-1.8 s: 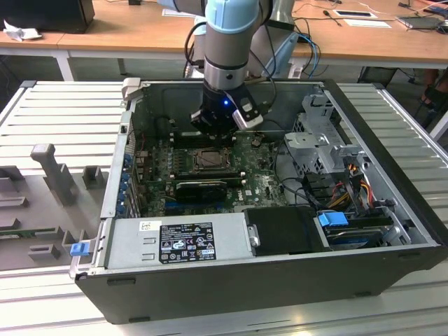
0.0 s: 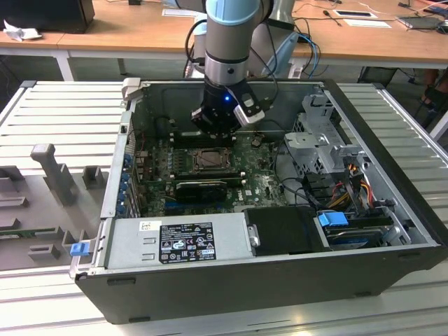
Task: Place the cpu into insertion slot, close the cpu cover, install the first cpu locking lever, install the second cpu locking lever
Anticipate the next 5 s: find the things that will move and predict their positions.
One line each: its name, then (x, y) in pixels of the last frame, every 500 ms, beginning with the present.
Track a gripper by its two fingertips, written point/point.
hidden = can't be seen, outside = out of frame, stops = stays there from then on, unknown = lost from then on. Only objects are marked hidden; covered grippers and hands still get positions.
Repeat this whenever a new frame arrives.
gripper: (218, 146)/(218, 146) (218, 143)/(218, 143) (218, 144)/(218, 144) (219, 144)/(218, 144) (219, 144)/(218, 144) (219, 145)/(218, 145) (219, 145)/(218, 145) (219, 137)/(219, 137) (220, 132)/(220, 132) (220, 135)/(220, 135) (221, 142)/(220, 142)

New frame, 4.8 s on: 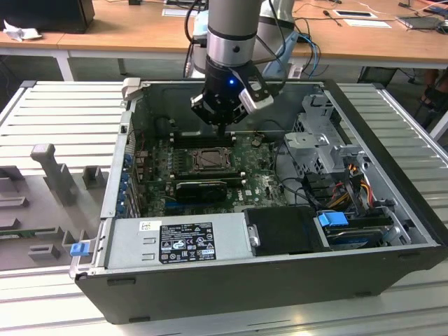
gripper: (220, 138)/(220, 138) (221, 147)/(221, 147) (218, 155)/(218, 155) (217, 158)/(217, 158) (215, 161)/(214, 161) (205, 163)/(205, 163) (202, 165)/(201, 165) (200, 168)/(200, 168) (199, 171)/(199, 172) stops

